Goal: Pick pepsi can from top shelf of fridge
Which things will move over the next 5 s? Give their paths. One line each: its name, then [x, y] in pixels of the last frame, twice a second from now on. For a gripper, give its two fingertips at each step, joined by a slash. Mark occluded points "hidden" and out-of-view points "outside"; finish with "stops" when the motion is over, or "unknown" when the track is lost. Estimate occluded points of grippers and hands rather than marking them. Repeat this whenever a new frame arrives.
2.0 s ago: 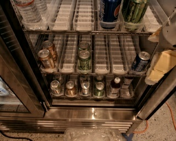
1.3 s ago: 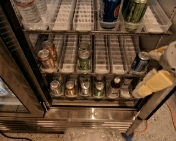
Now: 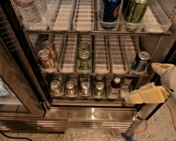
robot gripper: [125, 99]/[152, 65] [128, 81]/[162, 61] [129, 66]/[168, 53] [126, 66]/[166, 51] [114, 67]/[158, 49] [101, 68]/[149, 48] [92, 66]/[141, 50] [85, 65]/[134, 45] [84, 60]/[135, 39] [83, 55]/[138, 33] [81, 53]/[137, 32]

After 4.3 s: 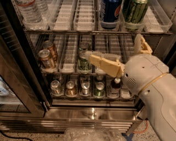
robot gripper: [86, 55]/[139, 34] [81, 54]/[137, 32] [83, 52]/[136, 32] [86, 49]/[136, 29] [89, 50]/[134, 26] [100, 52]/[142, 24] [97, 50]/[138, 22] [94, 44]/[135, 15] [95, 42]/[132, 15] [96, 38]/[129, 16] [97, 35]/[125, 17]

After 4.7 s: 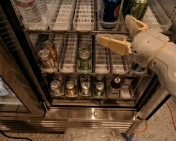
robot gripper: [96, 37]/[127, 16] [98, 34]/[123, 17] [97, 35]/[123, 17] [101, 30]/[126, 14] [101, 26]/[125, 11] [100, 22]/[123, 8] [98, 21]/[122, 6] [96, 20]/[121, 5] [94, 19]/[120, 5] [93, 18]/[119, 6] [93, 17]/[120, 6]

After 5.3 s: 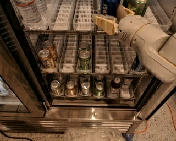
blue Pepsi can: [110, 11] [109, 11] [109, 11] [109, 11] [109, 10] [109, 10] [109, 10] [109, 9] [109, 7] [109, 5] [107, 8]
robot gripper: [93, 17]/[120, 6] [97, 14]/[119, 6] [97, 14]/[119, 6] [94, 15]/[119, 6] [89, 17]/[120, 5] [94, 14]/[120, 5] [97, 11]/[120, 5] [98, 11]/[120, 4] [98, 8]/[121, 2] [98, 7]/[123, 1] [96, 12]/[121, 3]

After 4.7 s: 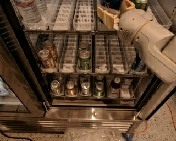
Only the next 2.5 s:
blue Pepsi can: [109, 4] [106, 10] [103, 17] [102, 24] [106, 30] [110, 37]
robot gripper: [98, 6]/[123, 0] [94, 15]/[119, 5] [90, 24]/[115, 9] [89, 32]/[114, 15] [94, 39]/[116, 21] [99, 45]/[119, 28]

